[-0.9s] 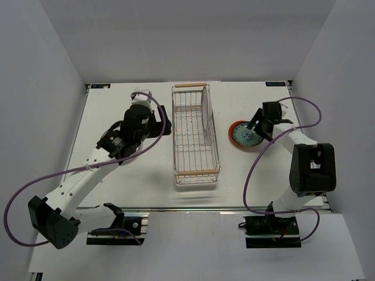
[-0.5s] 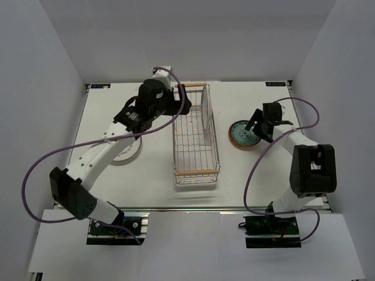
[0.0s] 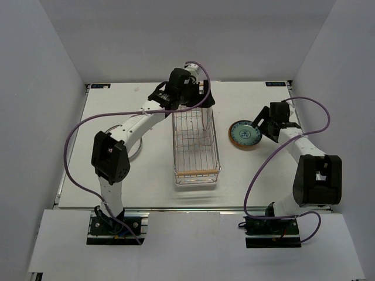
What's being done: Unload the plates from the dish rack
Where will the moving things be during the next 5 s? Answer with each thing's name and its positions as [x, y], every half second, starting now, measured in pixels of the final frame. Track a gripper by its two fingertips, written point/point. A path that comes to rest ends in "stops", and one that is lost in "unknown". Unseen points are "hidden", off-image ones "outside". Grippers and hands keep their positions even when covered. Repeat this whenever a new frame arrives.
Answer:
white patterned plate: [206, 108] [206, 108] [207, 108] [207, 107] [203, 100] [188, 92] [125, 114] [119, 130] [121, 138] [119, 141] [118, 141]
robot's left gripper: [198, 101]/[214, 102] [206, 100]/[215, 100] [211, 101]/[213, 100] [209, 100]/[210, 100] [206, 95]/[207, 95] [196, 82]/[197, 82] [139, 108]/[140, 108] [131, 125]/[132, 125] [127, 130]/[137, 128] [121, 138]/[139, 134] [120, 139]/[138, 134]

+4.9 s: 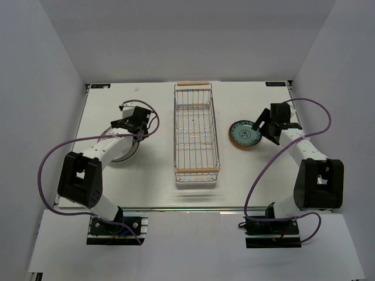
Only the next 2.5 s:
robot's left gripper: [119, 139]/[137, 134] [124, 138]/[141, 134] [119, 129]/[137, 123] [124, 139]/[142, 133] stops
robot's right gripper: [256, 129]/[271, 138] [256, 130]/[271, 140] [260, 128]/[276, 138] [251, 134]/[268, 137] [247, 139]/[263, 142] [252, 137]/[269, 142]

